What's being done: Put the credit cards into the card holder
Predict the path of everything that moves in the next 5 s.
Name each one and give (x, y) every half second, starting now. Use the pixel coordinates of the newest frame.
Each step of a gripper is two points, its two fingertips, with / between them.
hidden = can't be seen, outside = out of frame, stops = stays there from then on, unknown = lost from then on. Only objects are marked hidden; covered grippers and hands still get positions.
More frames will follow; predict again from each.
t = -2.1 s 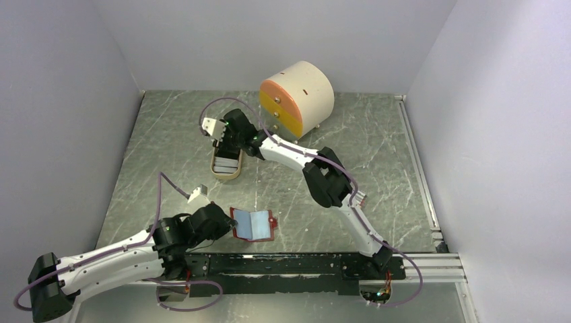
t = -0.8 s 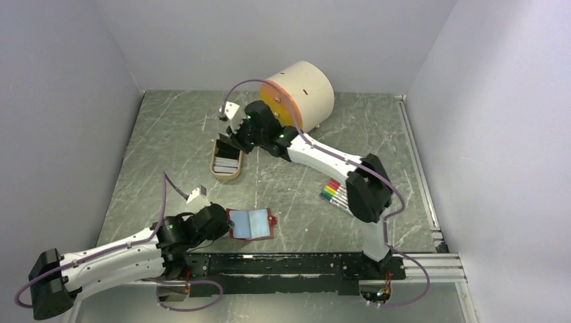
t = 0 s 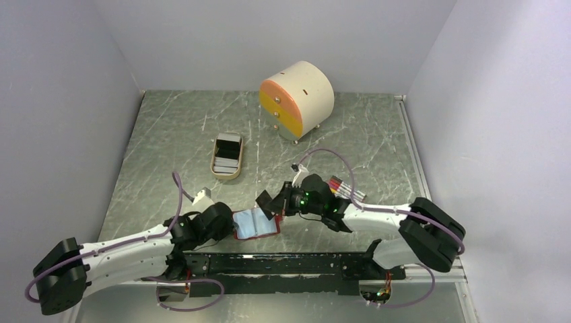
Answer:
black credit card: (266, 204) (263, 213) (263, 215) (262, 217) (265, 218) (263, 218) (262, 219) (262, 219) (260, 220) stops
robot's right gripper: (266, 207)/(266, 207) (262, 216)/(262, 216) (261, 218)/(261, 218) (261, 219)/(261, 219) (264, 220)/(264, 220) (262, 221)/(262, 221) (257, 220)/(260, 221) (259, 217)/(266, 217) (259, 219)/(265, 220) stops

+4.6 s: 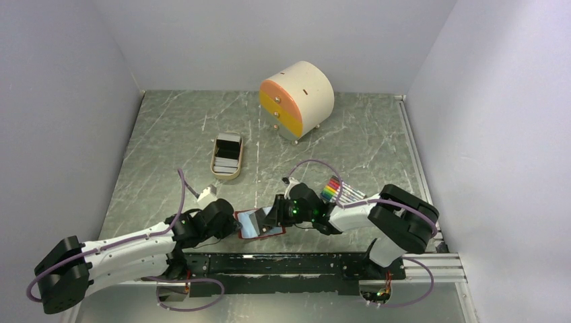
robot's left gripper: (239, 225)/(240, 224) (241, 225)/(243, 224) (242, 225)/(244, 223) (242, 224)/(244, 223) (243, 224)/(246, 222) (244, 224)/(247, 222) (246, 221)/(247, 220) (243, 214)/(247, 212) (256, 213)/(263, 210) (259, 213)/(265, 211) (252, 212)/(260, 210)
robot's right gripper: (262, 222)/(266, 222) (260, 222)/(261, 222) (258, 219)/(267, 219) (257, 219)/(266, 218) (252, 223)/(261, 222) (250, 223)/(258, 222) (255, 218)/(264, 217) (273, 210)/(285, 209) (270, 209)/(283, 207) (275, 209)/(282, 207) (281, 209)/(283, 209)

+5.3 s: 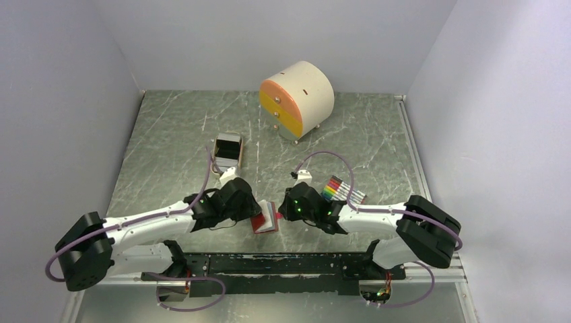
robot's left gripper: (252, 211)/(260, 208) (263, 208)/(270, 206) (263, 209)/(269, 207) (256, 205)/(261, 203) (245, 212)/(251, 210) stops
robot's right gripper: (280, 209)/(282, 209) (276, 212)/(277, 212) (269, 213)/(270, 213) (264, 214)/(265, 214) (264, 214)/(266, 214) (268, 213)/(274, 211) (271, 213)/(274, 212) (272, 212)/(275, 212) (274, 210)/(275, 210) (266, 210)/(266, 210) (261, 212)/(261, 212)

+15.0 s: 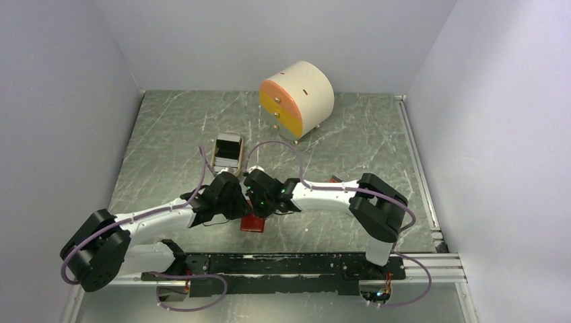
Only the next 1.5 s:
robot's left gripper: (249, 212)/(252, 210) (236, 181)/(248, 177) (209, 171)/(228, 168) (217, 183)/(235, 182)
robot's right gripper: (256, 215)/(257, 215) (257, 193)/(280, 182) (282, 181)/(306, 173) (282, 183)/(306, 177)

